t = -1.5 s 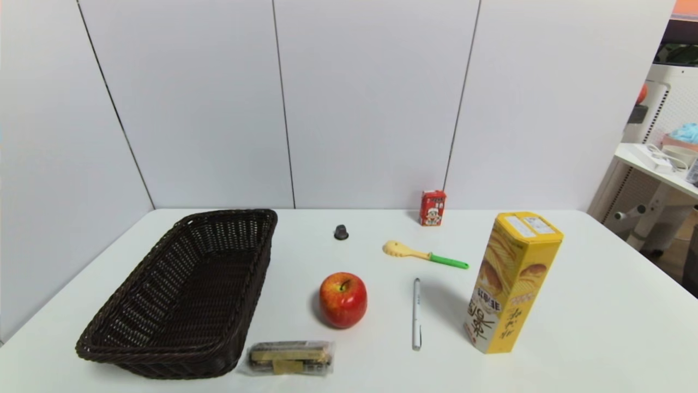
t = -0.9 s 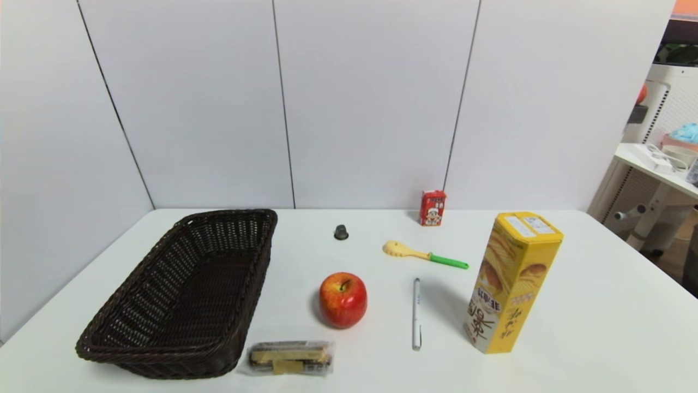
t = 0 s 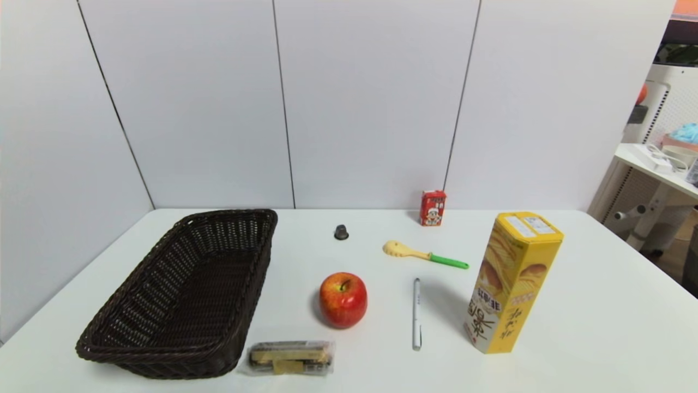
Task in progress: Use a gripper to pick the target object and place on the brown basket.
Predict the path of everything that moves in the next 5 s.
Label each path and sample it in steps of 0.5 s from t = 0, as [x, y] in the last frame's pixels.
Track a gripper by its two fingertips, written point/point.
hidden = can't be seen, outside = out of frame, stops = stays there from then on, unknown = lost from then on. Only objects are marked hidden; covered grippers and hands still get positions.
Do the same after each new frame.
black robot gripper: outside outside [314, 88]/[244, 58] [452, 135]/[386, 95] [514, 192]/[452, 149] [545, 220]/[488, 175] [565, 236]/[513, 190] [584, 253]/[537, 205] [573, 276]/[527, 231] [547, 301]/[507, 255] [543, 307]/[505, 263]

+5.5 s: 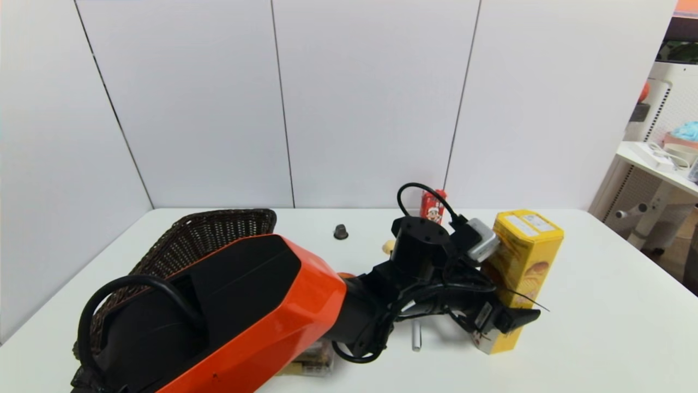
yellow biscuit box: [514, 281] [506, 269] [503, 245] [425, 147] [283, 100] [228, 138] [215, 193] [216, 225] [212, 234] [203, 235] [201, 236]
black robot gripper: [540, 313]/[504, 270] [528, 297]/[506, 271] [523, 272]/[501, 248] [449, 174]/[422, 157] [313, 125]/[282, 114] [257, 158]/[229, 146] [244, 208]/[218, 195] [246, 225]/[216, 210] [244, 212]/[198, 196] [190, 166]/[128, 152] [127, 230]/[64, 224]

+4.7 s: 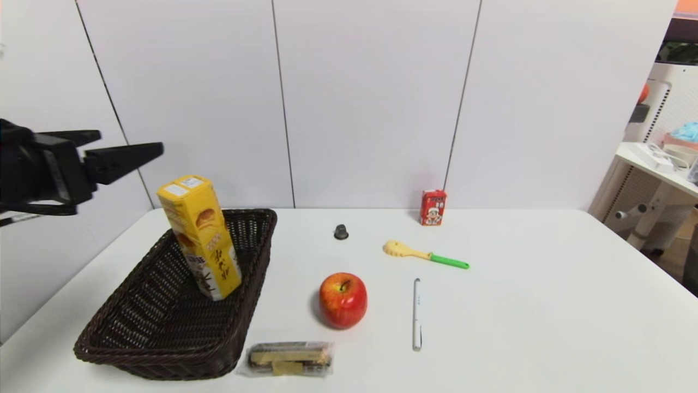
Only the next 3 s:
black robot gripper: [162, 148]/[100, 135] [109, 271]/[47, 269] [62, 377]/[0, 384] outside outside outside outside

